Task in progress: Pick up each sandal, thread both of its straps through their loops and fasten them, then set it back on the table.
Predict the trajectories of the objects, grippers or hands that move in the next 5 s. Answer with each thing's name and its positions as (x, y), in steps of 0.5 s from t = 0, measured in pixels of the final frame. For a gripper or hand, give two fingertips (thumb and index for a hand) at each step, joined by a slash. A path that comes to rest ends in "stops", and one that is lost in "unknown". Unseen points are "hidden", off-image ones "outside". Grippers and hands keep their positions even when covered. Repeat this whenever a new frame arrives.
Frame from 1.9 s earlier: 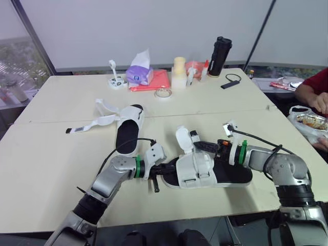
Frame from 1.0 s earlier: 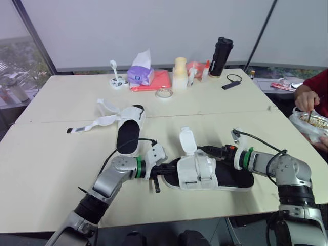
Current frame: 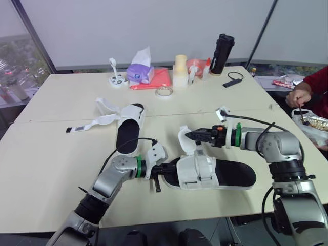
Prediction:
white and black sandal: (205, 170) (205, 170) (205, 167) (206, 169) (211, 176) stops
foil food bowl in plastic bag: (315, 127) (318, 117) hidden hidden (314, 118) (315, 123) stops
dark spoon: (302, 114) (319, 100) hidden hidden (321, 104) (318, 111) (321, 111) (323, 109) (323, 107) stops
right gripper: (184, 134)/(188, 137) (176, 134)/(179, 136) (179, 131)/(182, 134) (189, 148)/(190, 151) (198, 156)/(199, 160) (201, 147)/(202, 151) (201, 145)/(201, 151) (201, 143)/(200, 152) (198, 132)/(201, 141) (192, 123)/(198, 134) (185, 125)/(191, 133)
hand on the left: (299, 101)/(297, 107) (315, 93)/(313, 98) outside outside (322, 86)/(319, 92) (321, 93)/(317, 99) (324, 93)/(319, 100) (326, 92)/(321, 98) stops
hand on the right: (325, 141)/(318, 147) (325, 132)/(319, 135) outside outside (321, 134)/(311, 137) (323, 140)/(317, 144) (324, 140)/(318, 145) (325, 139)/(318, 145) outside outside (321, 137)/(314, 143)

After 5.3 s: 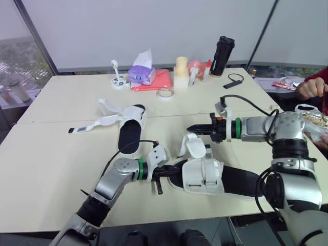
dark spoon: (324, 106) (319, 101) (313, 111) (315, 117) (316, 121) (315, 121) (315, 117) (315, 111) stops
right gripper: (186, 129)/(189, 131) (194, 126)/(197, 131) (189, 130)/(193, 135) (186, 130)/(190, 133) (186, 130)/(189, 132) (192, 150)/(194, 153) (200, 149)/(201, 155) (212, 132)/(214, 136) (232, 139)/(246, 127) (212, 153)/(223, 146) (192, 168)/(200, 165)
hand on the left: (326, 90)/(321, 96) (323, 89)/(318, 94) (316, 102)/(312, 108) (317, 106)/(313, 112) (316, 110)/(311, 115) (313, 111)/(308, 116) (309, 106)/(305, 111) (306, 100)/(303, 104) (307, 100)/(304, 105) stops
hand on the right: (321, 138)/(314, 142) outside (324, 139)/(317, 145) stops

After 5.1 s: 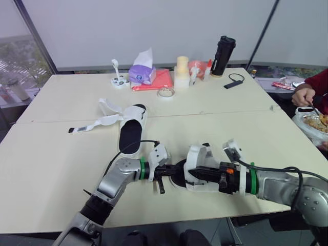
foil food bowl in plastic bag: (314, 126) (314, 125) (317, 112) hidden hidden hidden hidden hidden hidden hidden (315, 128)
dark spoon: (317, 113) (316, 112) (323, 93) hidden hidden hidden hidden hidden hidden hidden (322, 117)
right gripper: (188, 171)/(195, 169) (198, 167)/(203, 165) (192, 173)/(198, 171) (193, 174)/(199, 171) (191, 173)/(199, 167) (189, 169)/(197, 164) (193, 169)/(199, 167) (192, 163)/(198, 161) (194, 165)/(199, 163) (196, 167)/(201, 164) (195, 170)/(200, 167)
hand on the left: (310, 100)/(305, 106) (309, 100)/(305, 105) (317, 85)/(313, 91) outside outside outside outside outside outside outside (327, 104)/(325, 109)
hand on the right: (324, 143)/(318, 147) (324, 143)/(318, 146) (323, 131)/(315, 128) outside outside outside outside outside outside outside (325, 149)/(314, 144)

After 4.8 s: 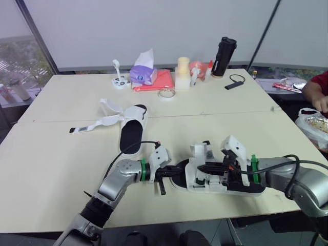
dark spoon: hidden (322, 117) hidden (325, 121) hidden (324, 122) hidden hidden hidden (323, 125) hidden
right gripper: (197, 168)/(202, 166) (191, 171)/(197, 168) (190, 173)/(196, 170) (191, 176)/(198, 173) (190, 178)/(197, 174) (192, 175)/(198, 172) (195, 171)/(200, 169) (195, 174)/(200, 172) (193, 177)/(199, 174) (190, 178)/(197, 174) (194, 181)/(200, 178)
hand on the right: (325, 150)/(315, 145) (325, 148)/(313, 142) (324, 145)/(310, 139) (325, 142)/(307, 137) (325, 143)/(308, 138) (325, 144)/(309, 140) (325, 145)/(309, 142) outside outside (323, 150)/(312, 144) (323, 150)/(312, 143)

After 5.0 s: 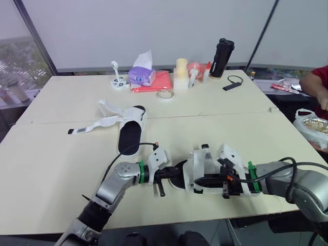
dark spoon: hidden (323, 121) (323, 118) (323, 115) (321, 114) (324, 114) (324, 114) (323, 114) (322, 114) (321, 113) (316, 115)
right gripper: (194, 181)/(200, 178) (188, 191)/(202, 172) (194, 200)/(204, 182) (196, 205)/(205, 189) (196, 207)/(206, 192) (188, 200)/(196, 194) (187, 199)/(194, 196) (189, 201)/(195, 198) (190, 202)/(196, 200) (190, 171)/(196, 170) (190, 172)/(196, 170)
hand on the left: (327, 105)/(325, 110) (327, 103)/(325, 109) (327, 101)/(325, 106) (327, 99)/(323, 104) (326, 98)/(321, 103) (327, 97)/(324, 102) (327, 97)/(324, 102) (327, 98)/(323, 103) (327, 99)/(323, 104) (326, 98)/(322, 104) (319, 103)/(314, 108)
hand on the right: (323, 150)/(312, 143) (323, 148)/(310, 141) (323, 147)/(311, 139) (323, 146)/(311, 137) (322, 145)/(309, 136) (322, 144)/(309, 134) (322, 144)/(309, 134) (322, 144)/(309, 134) (322, 143)/(309, 134) (322, 144)/(309, 135) (322, 146)/(309, 137)

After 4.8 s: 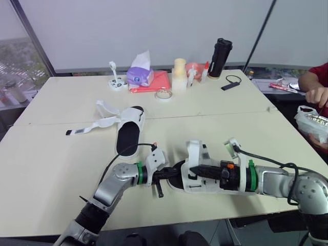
foil food bowl in plastic bag: (314, 124) (314, 127) (318, 130) (325, 129) (326, 131) (325, 133) (321, 133) (316, 134) (311, 134) (307, 129) (307, 128)
dark spoon: (320, 113) (310, 117) (314, 119) hidden hidden hidden hidden (314, 124) (302, 122) (299, 117) (298, 117)
right gripper: (189, 169)/(195, 167) (192, 177)/(198, 175) (191, 173)/(197, 171) (191, 176)/(198, 174) (192, 180)/(199, 177) (195, 187)/(202, 181) (202, 197)/(210, 188) (200, 202)/(209, 192) (192, 195)/(200, 190) (194, 189)/(197, 188) (190, 191)/(197, 188)
hand on the left: (325, 101)/(320, 107) (310, 106)/(305, 111) (308, 106)/(301, 110) (284, 99)/(277, 96) (285, 99)/(278, 95) (285, 101)/(278, 97) (284, 101)/(276, 97) (280, 102)/(272, 99) (277, 104)/(269, 102) (285, 104)/(278, 105) (289, 107)/(283, 111)
hand on the right: (322, 145)/(309, 135) (322, 147)/(310, 139) (326, 149)/(317, 144) outside outside outside outside (326, 151)/(320, 152) (321, 147)/(316, 153) (313, 142)/(311, 147) (312, 142)/(310, 147)

